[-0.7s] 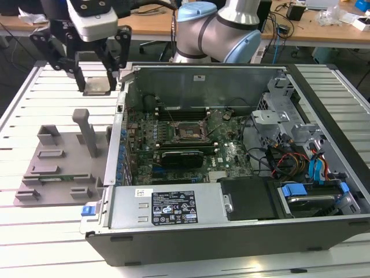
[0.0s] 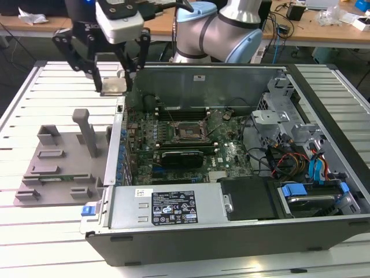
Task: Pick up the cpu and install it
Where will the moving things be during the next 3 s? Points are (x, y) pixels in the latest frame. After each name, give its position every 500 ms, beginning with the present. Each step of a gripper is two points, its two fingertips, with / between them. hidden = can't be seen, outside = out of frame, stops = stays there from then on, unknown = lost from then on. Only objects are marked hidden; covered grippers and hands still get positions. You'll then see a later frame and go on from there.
silver square CPU: (113, 87) (128, 89) (140, 91) (151, 94) (166, 97) (175, 97) (180, 98)
gripper: (131, 92)/(106, 92) (143, 93)/(119, 94) (154, 96)/(131, 96) (166, 99)/(144, 99) (176, 101)/(155, 101) (185, 101)/(165, 101) (191, 102)/(172, 102)

